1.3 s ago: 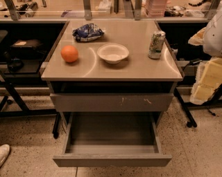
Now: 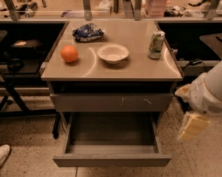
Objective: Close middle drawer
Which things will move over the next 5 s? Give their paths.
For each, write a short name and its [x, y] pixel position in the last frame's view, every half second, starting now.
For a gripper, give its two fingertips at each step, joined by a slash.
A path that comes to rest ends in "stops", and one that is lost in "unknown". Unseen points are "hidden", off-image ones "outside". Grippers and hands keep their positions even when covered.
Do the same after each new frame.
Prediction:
robot gripper with yellow fingers: [175, 93]/[180, 139] [169, 129]/[170, 145] [167, 142]/[168, 146] [165, 146]/[166, 150] [160, 157]/[160, 160] [155, 160]/[155, 163] [151, 161]/[151, 164] [146, 161]/[146, 164] [142, 162]/[142, 165] [140, 163]/[140, 166] [139, 164]/[140, 167]

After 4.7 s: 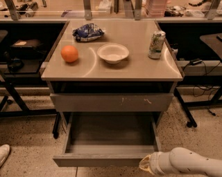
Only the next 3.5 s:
gray wooden drawer: [112, 138] [112, 138] [112, 136] [112, 131] [112, 124] [112, 118] [112, 117] [112, 116]
robot gripper with yellow fingers: [139, 164]/[140, 167] [139, 164]/[140, 167] [139, 160]/[139, 169] [139, 151]/[137, 165] [137, 138]/[136, 147] [136, 127]/[135, 137] [138, 121]/[135, 141] [140, 115]/[135, 145]

